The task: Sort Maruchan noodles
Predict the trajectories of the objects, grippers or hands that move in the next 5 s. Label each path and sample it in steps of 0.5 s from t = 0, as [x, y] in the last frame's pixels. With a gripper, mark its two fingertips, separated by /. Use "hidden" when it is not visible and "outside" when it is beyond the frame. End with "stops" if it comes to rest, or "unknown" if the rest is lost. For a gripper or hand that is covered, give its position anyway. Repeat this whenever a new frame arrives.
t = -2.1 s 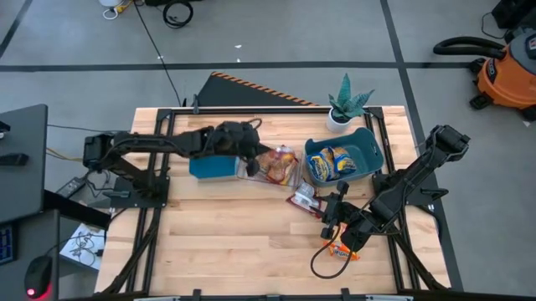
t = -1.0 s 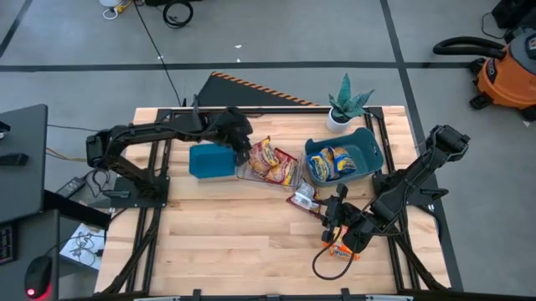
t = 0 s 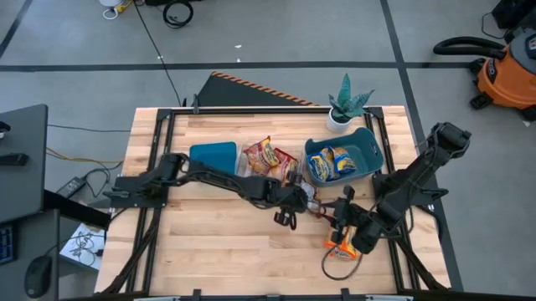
red noodle packet with white label: [306, 198] [307, 199] [308, 197] [306, 199] [288, 167] [281, 162] stops
robot's left gripper: [302, 194]/[300, 202] [308, 193]/[305, 199] [305, 198]/[305, 198] [305, 193]/[305, 193] [285, 153]/[285, 154] [278, 164]/[278, 164] [288, 169]/[286, 177] [298, 212]/[294, 221] [284, 216]/[280, 222] [272, 215]/[271, 219] [260, 210]/[259, 213]
robot's right gripper: [318, 214]/[320, 205] [322, 215]/[324, 207] [322, 215]/[324, 207] [322, 216]/[324, 207] [321, 216]/[324, 207] [321, 216]/[324, 208] [321, 215]/[324, 207] [322, 229]/[323, 220] [326, 249]/[325, 240] stops

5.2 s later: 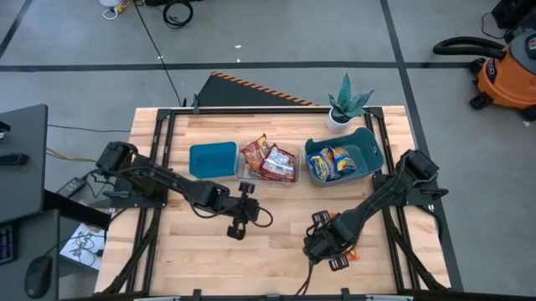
orange noodle packet: [338, 229] [326, 217] [315, 207] [306, 216] [299, 229] [293, 225] [276, 204] [247, 165] [227, 153] [218, 154] [217, 156]
robot's left gripper: [257, 212]/[256, 215] [265, 215]/[264, 218] [281, 204]/[279, 217] [295, 211]/[289, 226] [299, 219]/[290, 234] [294, 219]/[290, 227] [277, 205]/[273, 213] [230, 152]/[232, 161] [212, 148]/[214, 155] [207, 147]/[209, 154] [207, 145]/[211, 155]
robot's right gripper: [327, 249]/[324, 242] [319, 228]/[319, 228] [305, 209]/[305, 208] [300, 230]/[300, 230] [289, 223]/[289, 223] [289, 223]/[288, 222] [312, 205]/[311, 196] [310, 216]/[309, 207] [307, 212]/[307, 204] [304, 206]/[304, 198] [303, 203]/[304, 196]

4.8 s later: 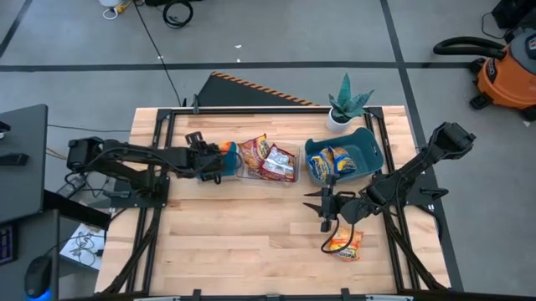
robot's left gripper: [207, 145]/[210, 153] [208, 151]/[212, 162] [212, 163]/[214, 174] [243, 171]/[245, 181] [248, 195]/[248, 206] [245, 197]/[245, 208] [241, 199]/[241, 210] [232, 203]/[232, 214] [231, 208]/[231, 219] [254, 199]/[257, 210] [261, 206]/[263, 218]
robot's right gripper: [303, 203]/[304, 196] [303, 203]/[304, 196] [302, 204]/[303, 196] [301, 210]/[300, 202] [305, 222]/[304, 215] [336, 237]/[334, 230] [333, 245]/[330, 238] [332, 239]/[329, 235] [333, 238]/[333, 238] [310, 213]/[310, 213] [347, 236]/[346, 226]

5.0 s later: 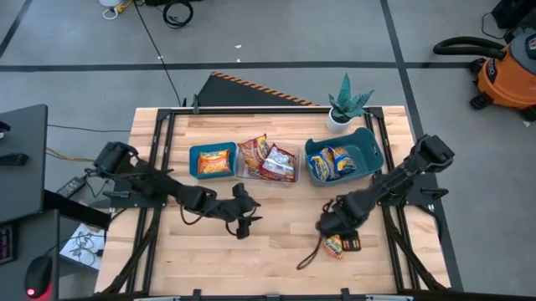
orange noodle packet: [338, 240] [318, 238] [298, 236] [294, 236] [294, 236] [289, 236] [264, 220] [235, 180] [227, 171] [219, 162] [217, 160]
robot's left gripper: [261, 206]/[263, 218] [280, 212]/[279, 227] [286, 218]/[282, 233] [287, 218]/[280, 227] [289, 222]/[284, 230] [281, 227]/[281, 228] [267, 215]/[267, 216] [235, 167]/[235, 167] [211, 143]/[211, 144] [203, 143]/[203, 143] [204, 154]/[207, 162]
robot's right gripper: [347, 236]/[346, 226] [356, 249]/[357, 236] [328, 246]/[328, 235] [318, 244]/[319, 234] [307, 241]/[307, 231] [314, 235]/[315, 225] [318, 230]/[319, 219] [316, 232]/[317, 221] stops

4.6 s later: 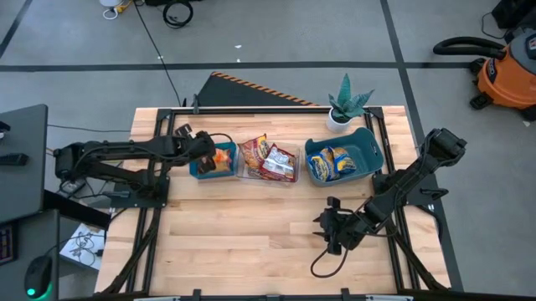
robot's left gripper: [204, 144]/[204, 145] [201, 153]/[205, 162] [224, 160]/[225, 168] [223, 160]/[223, 167] [212, 156]/[213, 163] [208, 156]/[209, 163] stops
robot's right gripper: [313, 233]/[314, 222] [314, 234]/[313, 222] [316, 221]/[315, 212] [323, 190]/[322, 185] [337, 181]/[336, 176] [338, 168]/[338, 163] stops

